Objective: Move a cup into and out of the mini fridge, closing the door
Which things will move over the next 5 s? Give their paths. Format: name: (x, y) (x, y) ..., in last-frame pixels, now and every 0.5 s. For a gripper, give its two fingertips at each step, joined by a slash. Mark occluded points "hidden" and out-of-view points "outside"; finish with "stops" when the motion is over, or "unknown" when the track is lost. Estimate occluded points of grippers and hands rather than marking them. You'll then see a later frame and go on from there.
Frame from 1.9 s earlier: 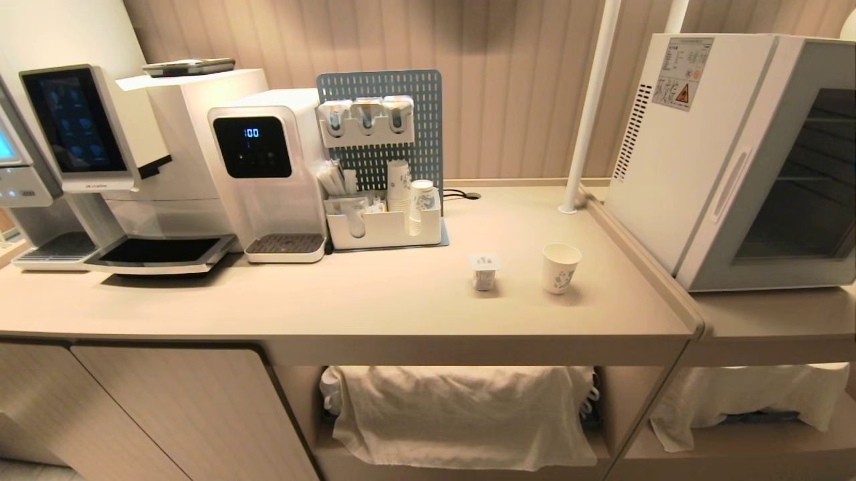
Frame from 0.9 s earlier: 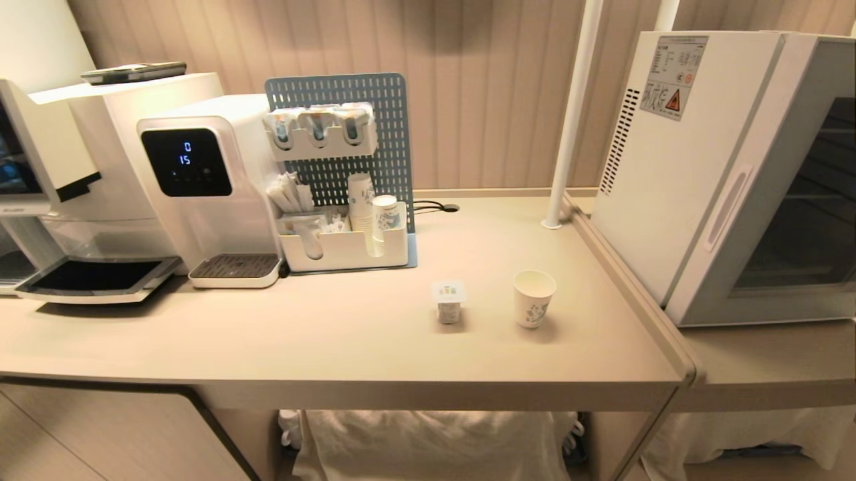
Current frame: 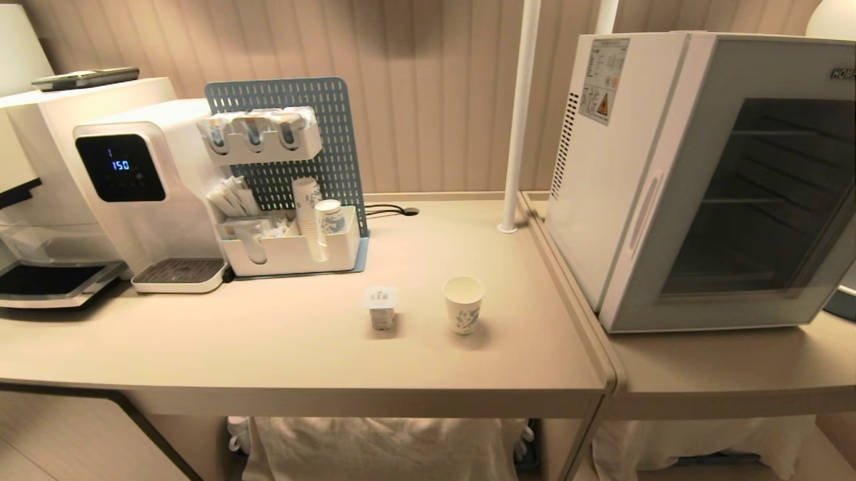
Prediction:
white paper cup with blue print: (463, 305) (406, 306) (350, 309) (295, 310) (246, 312) (217, 312) stops
mini fridge glass door: (742, 195) (700, 194) (642, 195) (575, 196) (512, 197) (473, 198) stops
robot's left gripper: outside outside outside outside outside outside outside outside (185, 199)/(187, 195) (280, 241)/(275, 260) (314, 244)/(305, 268)

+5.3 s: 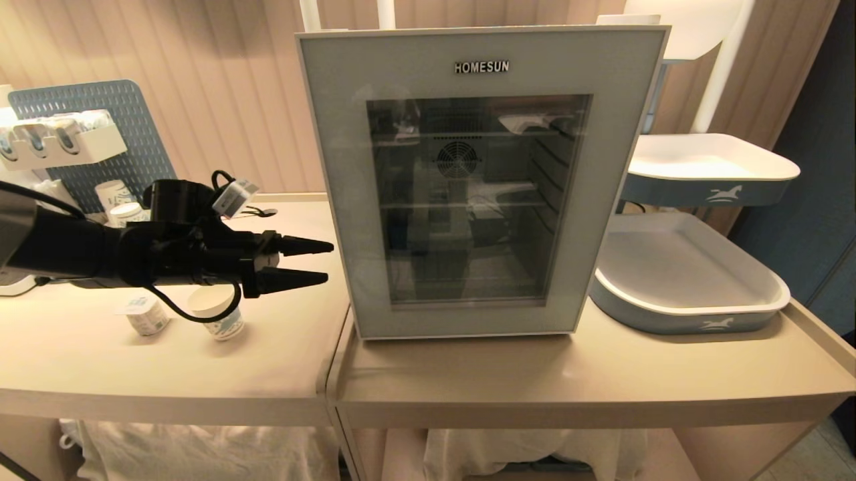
mini fridge glass door: (476, 198) (476, 198) (476, 198) (479, 204) (493, 221) (512, 236) (531, 246) (572, 258) (685, 273) (740, 271) (746, 270)
robot's left gripper: (329, 243)/(324, 273) (346, 246)/(339, 275) (352, 248)/(345, 278) (346, 259)/(335, 293) (333, 288)/(302, 351) outside (313, 376)/outside (452, 272)/(491, 398) (633, 453)/outside (345, 244)/(405, 275) outside

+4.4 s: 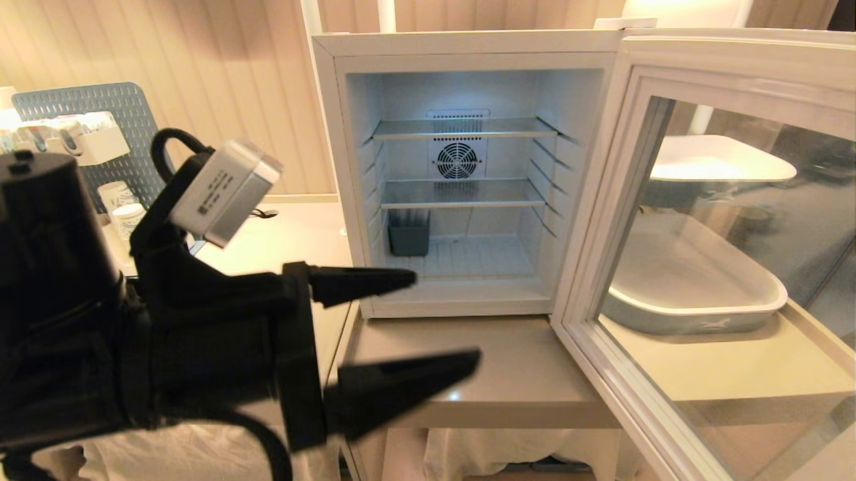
white paper cup with blue print: hidden hidden (219, 311) (219, 311) (219, 311) (230, 298) (244, 284) (258, 287) (302, 285) (352, 283) (401, 282)
mini fridge glass door: (738, 271) (745, 270) (752, 269) (747, 270) (746, 270) (729, 252) (711, 230) (729, 225) (774, 224) (805, 223) (829, 222)
robot's left gripper: (411, 270)/(482, 351) (67, 235)/(113, 231) outside outside outside outside stops

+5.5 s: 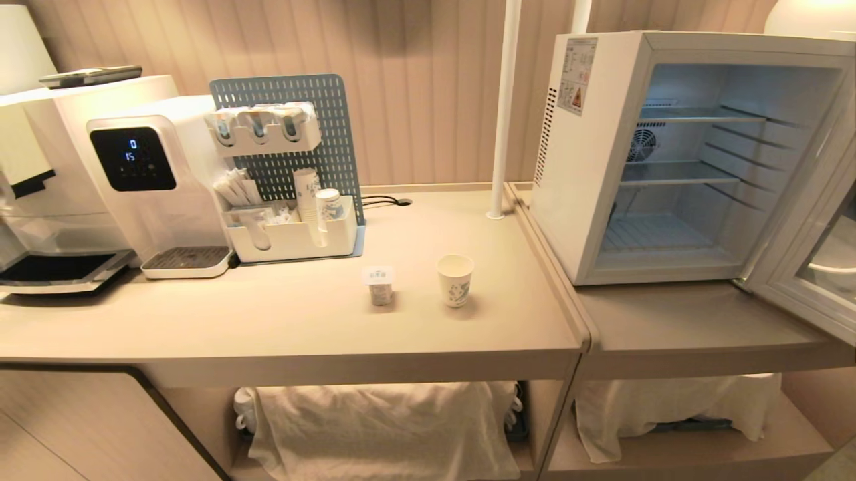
white paper cup with blue print: (456, 281) (505, 279) (524, 290) (541, 301) (542, 302) (542, 302) (542, 302) (542, 302) (541, 300) (540, 296) (541, 293)
mini fridge glass door: (843, 222) (845, 246) hidden hidden hidden hidden hidden hidden hidden hidden hidden
robot's right gripper: outside outside outside outside outside (743, 315)/(744, 315) (643, 359)/(653, 335) (577, 350)/(600, 317) (548, 336)/(575, 304) (539, 323)/(567, 294) (528, 325)/(556, 295)

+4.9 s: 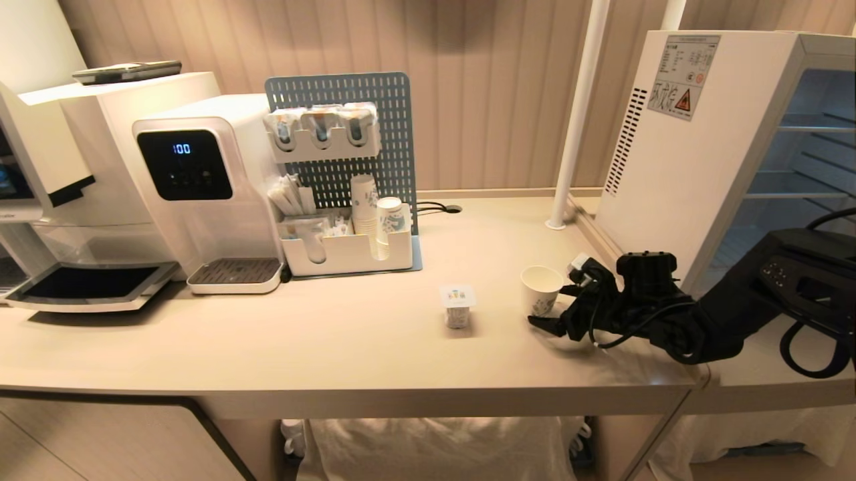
white paper cup with blue print: (540, 294) (543, 291) (550, 292) (669, 302) (827, 314) hidden hidden hidden hidden hidden hidden
mini fridge glass door: hidden hidden hidden hidden hidden hidden hidden hidden (849, 301) (840, 272) (832, 254)
robot's right gripper: (530, 327)/(558, 297) (527, 314)/(550, 290) (536, 307)/(546, 297) (585, 284)/(597, 273) (804, 288)/(818, 269) outside outside outside stops

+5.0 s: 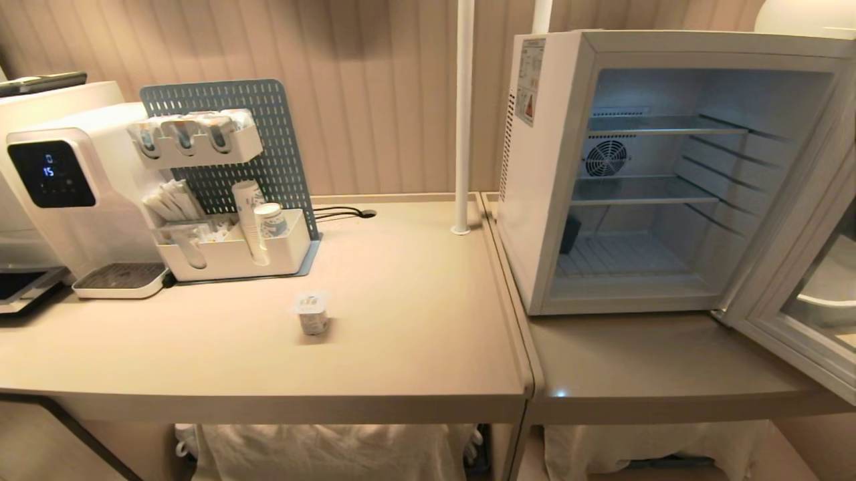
white paper cup with blue print: hidden hidden (848, 354) (743, 294) (657, 257) (629, 242) (633, 245) stops
robot's right gripper: outside outside (845, 360)/outside (648, 306)/(663, 301) (618, 262)/(633, 259) (614, 266)/(629, 264) (616, 279)/(631, 277) (616, 292)/(646, 289) (652, 303)/(656, 303) (717, 287)/(719, 287) outside

